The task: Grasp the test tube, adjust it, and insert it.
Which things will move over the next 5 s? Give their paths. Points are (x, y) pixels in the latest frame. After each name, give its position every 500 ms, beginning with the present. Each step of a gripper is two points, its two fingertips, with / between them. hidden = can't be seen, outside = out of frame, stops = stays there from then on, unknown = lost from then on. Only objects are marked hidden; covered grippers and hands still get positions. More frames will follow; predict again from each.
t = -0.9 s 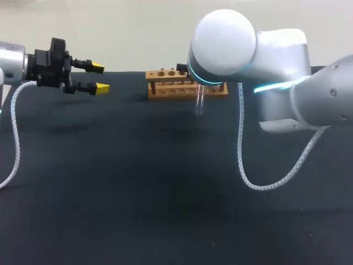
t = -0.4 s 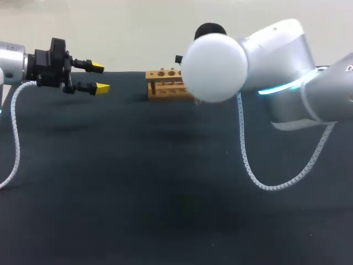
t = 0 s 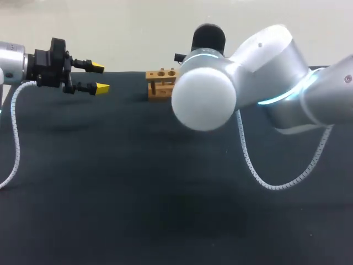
clear glass test tube: (205, 51) (208, 40) (210, 33) (211, 28) (210, 28) (209, 33) (207, 39) (207, 49) (207, 56) (207, 61) (207, 61)
robot's right gripper: (202, 54)/(209, 56) (203, 43)/(211, 45) (206, 37)/(213, 38) (208, 30)/(215, 31) (206, 31)/(213, 32) (203, 33)/(210, 34) (203, 37)/(211, 38) (203, 46)/(210, 47) (203, 53)/(210, 54) (199, 54)/(212, 56) (195, 52)/(212, 55)

